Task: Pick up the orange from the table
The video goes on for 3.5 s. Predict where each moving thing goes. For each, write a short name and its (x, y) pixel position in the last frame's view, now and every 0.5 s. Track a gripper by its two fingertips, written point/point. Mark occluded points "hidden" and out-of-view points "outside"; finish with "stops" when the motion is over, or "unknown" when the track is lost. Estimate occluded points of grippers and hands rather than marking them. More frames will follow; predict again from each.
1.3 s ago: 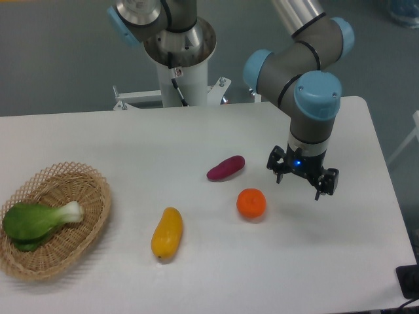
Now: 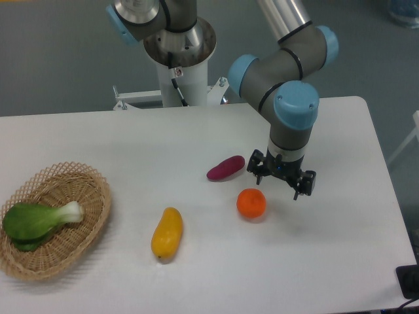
orange: (251, 203) (251, 203) (251, 203) (251, 203) (252, 205) (262, 207) (282, 209) (296, 212)
gripper: (295, 196)/(261, 182) (281, 203)/(249, 187) (273, 205)/(242, 189) (265, 209)/(235, 193) (266, 208)/(241, 195) (270, 210)/(251, 201) (297, 210)/(275, 202) (312, 215)/(289, 206)

